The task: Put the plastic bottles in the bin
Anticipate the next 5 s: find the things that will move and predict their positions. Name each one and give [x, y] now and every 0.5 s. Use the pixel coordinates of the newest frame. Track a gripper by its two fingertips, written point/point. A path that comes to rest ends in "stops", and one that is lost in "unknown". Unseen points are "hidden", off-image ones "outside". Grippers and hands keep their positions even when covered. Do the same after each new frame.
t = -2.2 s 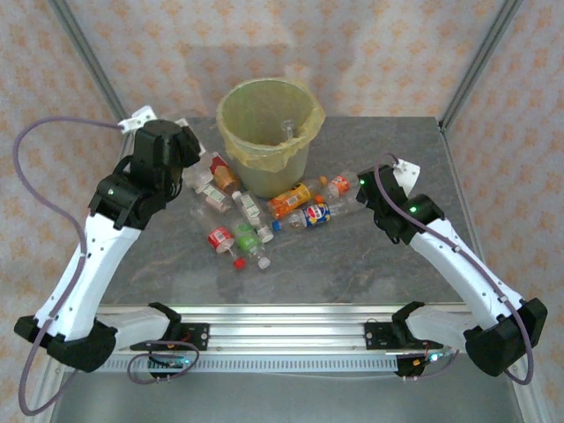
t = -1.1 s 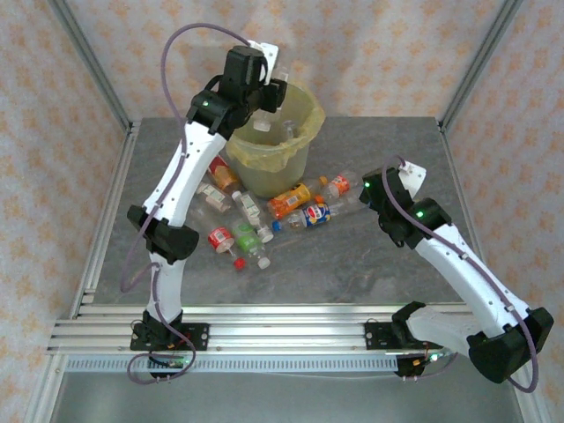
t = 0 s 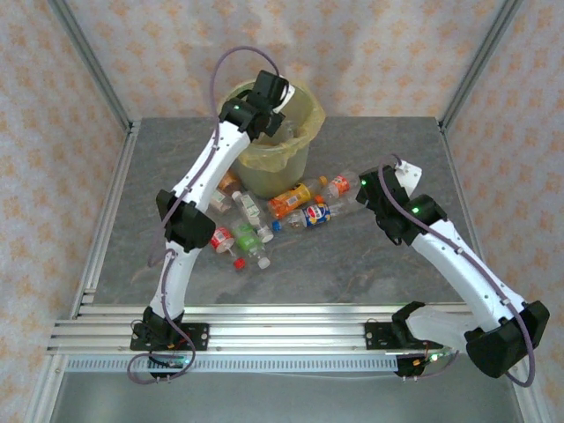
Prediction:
red-label bottle with red cap: [218, 235] [218, 235] [218, 235] [218, 235] [218, 235] [218, 235] [218, 235] [213, 236] [204, 225] [183, 165] [226, 90]
robot's left gripper: [258, 107]/[271, 117] [259, 107]/[282, 128] [245, 80]/[279, 98] [169, 125]/[213, 121] [170, 212]/[203, 196] [190, 231]/[217, 214] [196, 231]/[217, 218] [199, 236]/[214, 226] [189, 226]/[203, 218] [165, 161]/[180, 152] [207, 71]/[225, 65]
robot's right gripper: [373, 188]/[407, 203] [373, 189]/[407, 204] [373, 190]/[407, 204] [368, 190]/[402, 204] [366, 193]/[399, 206] stops

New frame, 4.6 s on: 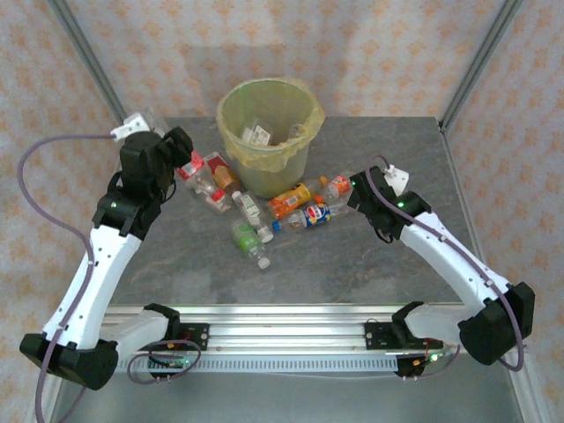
red-label bottle with red cap: [179, 153] [238, 74] [276, 77] [284, 110] [284, 117] [287, 129] [285, 144] [285, 144] [285, 144] [285, 144] [293, 145]
robot's left gripper: [164, 142]/[179, 132] [221, 56]/[239, 51] [267, 52]/[285, 51] [265, 96]/[281, 94] [268, 101]/[283, 98] [271, 101]/[296, 100] [272, 101]/[296, 100] [267, 78]/[282, 76] [270, 103]/[280, 102] [286, 109]/[293, 108] [296, 117]/[300, 116]
robot's right gripper: [364, 195]/[396, 209] [366, 195]/[399, 209] [369, 195]/[402, 209] [375, 197]/[408, 212] stops

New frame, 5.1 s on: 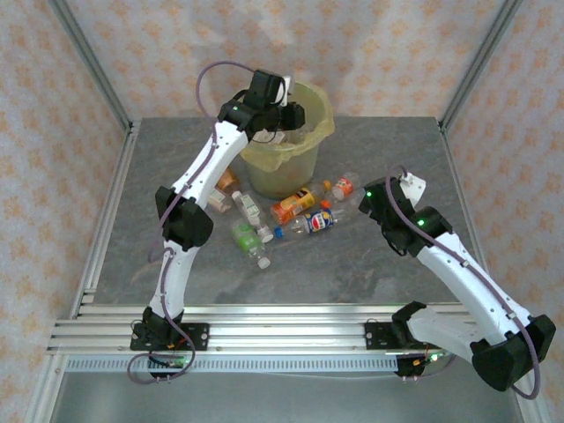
small clear bottle with white cap: [210, 195] [210, 195] [210, 195] [210, 195] [210, 195] [210, 195] [209, 196] [199, 183] [193, 138] [249, 62] [275, 108]
Pepsi bottle with blue cap: [314, 222] [318, 233] [316, 228] [314, 224] [314, 224] [316, 227] stops
robot's left gripper: [296, 118]/[302, 118] [282, 95]/[302, 92] [220, 87]/[253, 80] [136, 168]/[167, 144] [175, 192]/[197, 170] [190, 195]/[207, 177] [197, 200]/[211, 185] [195, 201]/[205, 190] [180, 133]/[195, 122] [238, 58]/[258, 58] [267, 88]/[285, 97]
robot's right gripper: [375, 198]/[408, 215] [373, 199]/[406, 215] [370, 228]/[402, 243] [362, 226]/[392, 241] [361, 227]/[392, 242] [361, 227]/[392, 242] [362, 227]/[392, 242] [361, 224]/[391, 240] [362, 221]/[392, 237] stops

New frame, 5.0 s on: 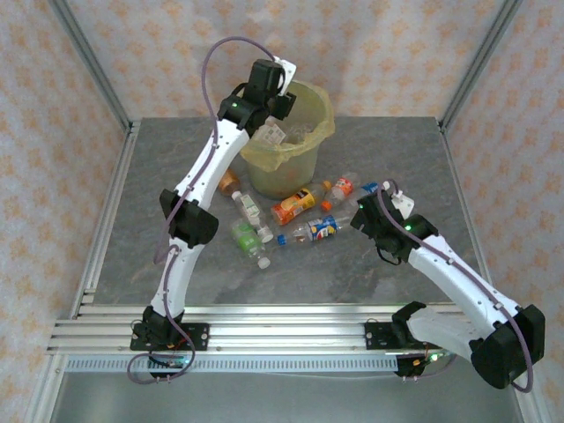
small clear bottle with white cap: [275, 108] [277, 120] [280, 133] stops
amber bottle with red and gold label: [222, 174] [222, 174] [222, 174] [222, 174] [222, 174] [222, 174] [221, 175] [218, 172] [194, 130] [203, 94] [251, 78]
robot's left gripper: [267, 88]/[285, 97] [261, 83]/[290, 99] [225, 65]/[264, 73] [142, 119]/[178, 101] [171, 156]/[199, 139] [200, 176]/[224, 160] [204, 178]/[225, 165] [206, 172]/[219, 165] [176, 124]/[192, 116] [177, 82]/[198, 76] [229, 51]/[250, 48]

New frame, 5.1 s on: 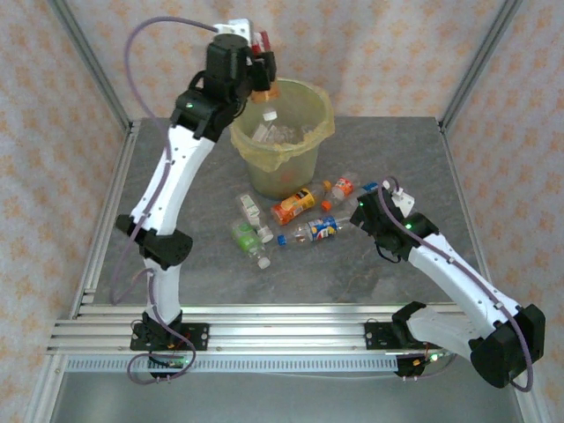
amber bottle with red and gold label: [263, 76] [279, 96] [271, 104] [269, 109] [269, 116] [267, 124] stops
robot's left gripper: [243, 58]/[263, 56] [266, 80]/[285, 82] [254, 82]/[275, 86] [251, 87]/[270, 93] [264, 97]/[291, 112] [263, 84]/[293, 98] [195, 116]/[235, 111] [198, 214]/[230, 201] [223, 245]/[254, 234] [233, 246]/[263, 238] [222, 249]/[247, 240]
robot's right gripper: [364, 215]/[394, 232] [365, 214]/[395, 232] [365, 214]/[395, 232] [365, 214]/[394, 232] [365, 214]/[394, 232] [365, 214]/[394, 232] [365, 214]/[395, 231] [364, 215]/[394, 232] [355, 214]/[386, 229] stops

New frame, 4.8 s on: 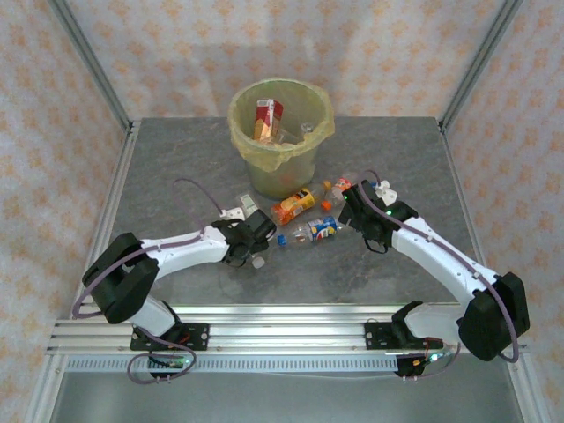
green-label bottle: [245, 241] [229, 240] [223, 238] [215, 212] [228, 153] [275, 110] [292, 106] [292, 119] [293, 133] stops
robot's left gripper: [230, 247]/[256, 238] [215, 247]/[240, 237] [215, 246]/[232, 239] [201, 215]/[218, 208] [218, 153]/[236, 144] [273, 100]/[291, 91] [286, 108]/[303, 101] [279, 111]/[303, 101] [276, 112]/[302, 102] [215, 104]/[249, 85] [157, 187]/[186, 163]
robot's right gripper: [352, 214]/[382, 229] [351, 214]/[382, 229] [351, 215]/[382, 229] [351, 214]/[382, 229] [354, 210]/[384, 226] [357, 210]/[387, 226] [358, 211]/[389, 227] [358, 212]/[389, 228] [359, 212]/[389, 228] [352, 212]/[383, 226] [303, 218]/[337, 218]

